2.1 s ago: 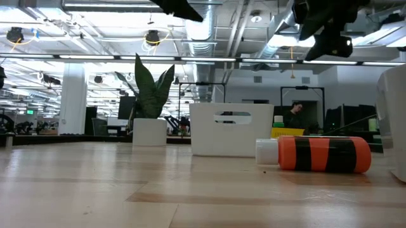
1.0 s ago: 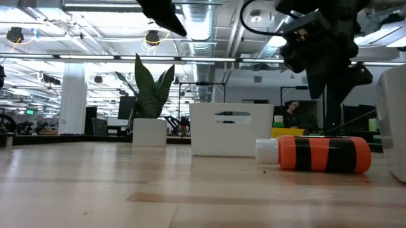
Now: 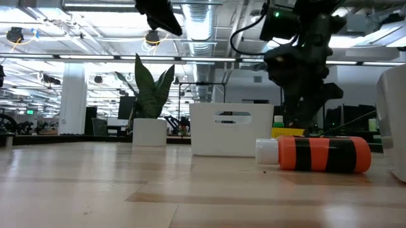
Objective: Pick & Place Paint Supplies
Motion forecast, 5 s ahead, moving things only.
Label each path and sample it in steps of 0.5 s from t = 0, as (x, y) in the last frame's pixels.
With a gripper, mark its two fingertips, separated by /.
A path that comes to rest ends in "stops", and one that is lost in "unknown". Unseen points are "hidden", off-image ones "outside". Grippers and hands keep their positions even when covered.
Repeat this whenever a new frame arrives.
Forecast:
robot's left gripper: (182, 34)/(182, 32) (179, 50)/(179, 48) (180, 48)/(180, 46) (180, 47)/(179, 45) (180, 47)/(179, 45) (180, 47)/(179, 45) (180, 47)/(179, 45) (180, 47)/(179, 45) (180, 48)/(180, 46) (180, 48)/(180, 46) (182, 46)/(182, 44)
robot's right gripper: (290, 115)/(305, 123) (285, 126)/(300, 134) (283, 129)/(298, 137) (307, 131)/(322, 138) (303, 138)/(321, 146) (302, 139)/(320, 147) (280, 137)/(297, 144) (277, 136)/(293, 144) (276, 149)/(294, 155) (281, 150)/(293, 154) (269, 87)/(279, 96)

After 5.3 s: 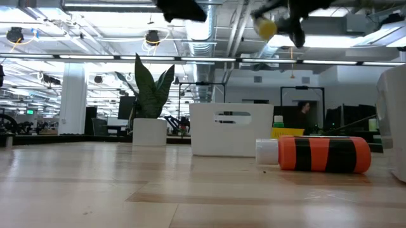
yellow paint bottle with black stripes: (265, 27) (256, 15) (247, 2) (246, 0) (246, 0) (244, 0) (230, 0) (223, 1) (225, 1) stops
robot's left gripper: (205, 23)/(206, 21) (215, 4)/outside outside (250, 2)/outside outside outside (233, 6)/outside (219, 9)/outside (219, 6)/outside (216, 6)/outside (217, 10)/outside
robot's right gripper: (252, 20)/(256, 33) outside outside outside outside outside outside outside/(250, 7) outside/(246, 4) outside outside/(241, 2)

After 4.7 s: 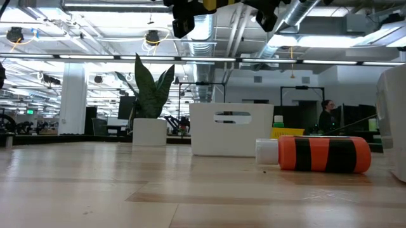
yellow paint bottle with black stripes: (226, 1) (227, 1) (227, 1) (227, 1) (228, 1) (230, 5) (233, 11) (251, 54) (260, 73) (262, 87) (265, 101)
robot's left gripper: (216, 8)/outside (219, 10)/outside (220, 8)/outside (218, 10)/outside (219, 9)/outside (219, 9)/outside (190, 34)/(190, 8) (149, 51)/(151, 31) (143, 56)/(148, 38) stops
robot's right gripper: outside/(241, 1) outside/(241, 3) outside/(242, 2) outside/(241, 3) outside/(241, 3) outside outside/(242, 5) (256, 45)/(258, 52) (263, 65)/(267, 69) (260, 77)/(263, 79) (265, 96)/(269, 98)

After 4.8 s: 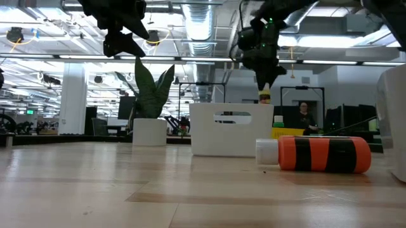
robot's left gripper: (145, 56)/(149, 39) (146, 56)/(149, 39) (148, 54)/(151, 37) (148, 53)/(153, 35) (151, 52)/(155, 34) (151, 51)/(156, 34) (151, 51)/(156, 34) (151, 51)/(156, 34) (153, 50)/(158, 32) (153, 49)/(158, 32) (163, 35)/(166, 15)
robot's right gripper: (262, 90)/(266, 91) (263, 104)/(267, 105) (264, 111)/(267, 112) (264, 111)/(266, 112) (264, 111)/(267, 112) (265, 116)/(268, 117) (266, 118)/(268, 118) (265, 118)/(268, 118) (262, 112)/(265, 113) (255, 82)/(260, 84) (271, 37)/(273, 43)

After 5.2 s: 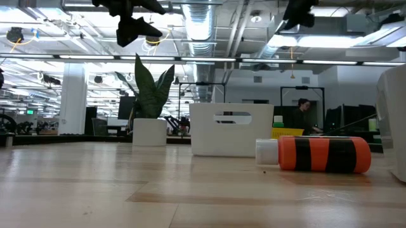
orange paint bottle with black stripes: (315, 154) (315, 154) (315, 154) (315, 154) (315, 154) (315, 154) (315, 154) (296, 155) (265, 156) (240, 158) (240, 158)
robot's left gripper: (163, 34)/(165, 13) (160, 25)/(159, 1) outside outside (315, 29)/(332, 2) (321, 107)/(337, 100) (303, 124)/(314, 122) (312, 152)/(325, 153) (242, 170)/(243, 173) (195, 125)/(192, 120) (274, 100)/(293, 81)
robot's right gripper: (284, 22)/(285, 30) (294, 4)/(296, 13) outside outside outside stops

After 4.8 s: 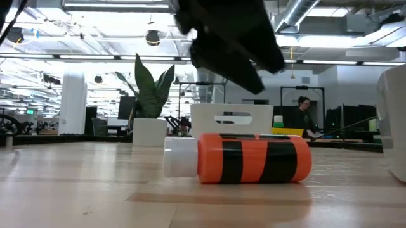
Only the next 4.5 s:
orange paint bottle with black stripes: (240, 158) (240, 158) (231, 157) (226, 138) (232, 71) hidden hidden hidden hidden hidden
robot's left gripper: (259, 92)/(277, 71) (282, 135)/(301, 125) (280, 173)/(303, 177) (260, 175)/(279, 174) (269, 66)/(286, 50) outside outside outside outside outside

